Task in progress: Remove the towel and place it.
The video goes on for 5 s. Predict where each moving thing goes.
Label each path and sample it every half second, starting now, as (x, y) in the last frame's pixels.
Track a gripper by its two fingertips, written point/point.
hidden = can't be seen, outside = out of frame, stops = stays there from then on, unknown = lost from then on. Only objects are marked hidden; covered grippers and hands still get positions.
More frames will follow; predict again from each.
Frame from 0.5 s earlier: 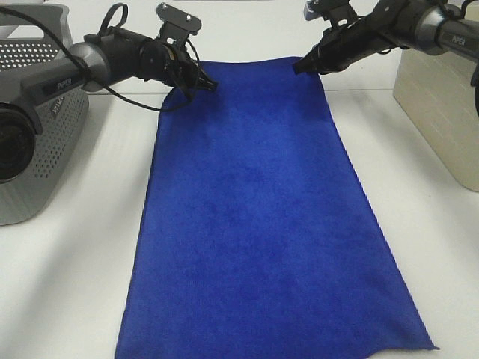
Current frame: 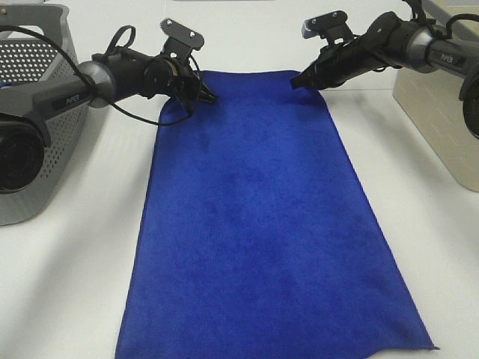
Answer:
left gripper: (213, 102)/(217, 98) (181, 88)/(200, 90) (149, 74)/(183, 82) (128, 64)/(171, 76) outside outside outside outside outside outside outside
right gripper: (290, 82)/(293, 87) (296, 73)/(312, 77) (301, 65)/(332, 67) (305, 60)/(344, 61) outside outside outside outside outside outside outside

